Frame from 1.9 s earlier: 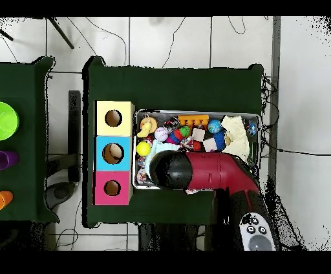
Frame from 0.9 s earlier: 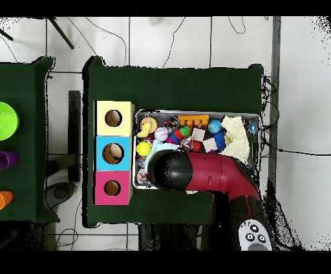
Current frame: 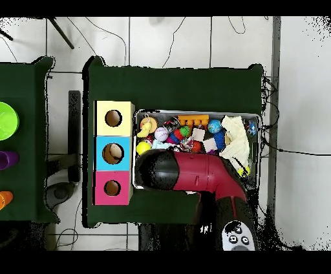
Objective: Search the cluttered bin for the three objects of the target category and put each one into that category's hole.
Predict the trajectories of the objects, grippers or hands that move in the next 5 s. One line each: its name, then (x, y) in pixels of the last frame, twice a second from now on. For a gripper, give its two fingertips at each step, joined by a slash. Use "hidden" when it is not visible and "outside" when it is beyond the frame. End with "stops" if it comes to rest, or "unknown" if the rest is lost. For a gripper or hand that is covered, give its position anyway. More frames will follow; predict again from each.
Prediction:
gripper: (169, 159)/(171, 157) (163, 159)/(166, 158) (162, 160)/(164, 158) (159, 161)/(162, 159) (158, 162)/(160, 160) (154, 162)/(157, 160) (153, 164)/(156, 162) (150, 165)/(152, 164) (147, 166)/(150, 164) (142, 166)/(145, 165) (138, 166)/(141, 165)

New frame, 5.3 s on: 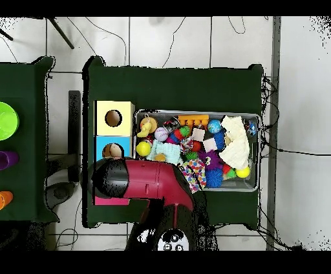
gripper: (137, 166)/(140, 165) (135, 167)/(138, 166) (133, 167)/(136, 166) (129, 169)/(132, 168) (127, 170)/(130, 169) (123, 170)/(126, 169) (122, 169)/(125, 169) (121, 167)/(124, 166) (121, 162)/(124, 162) (118, 159)/(121, 158) (117, 157)/(120, 157)

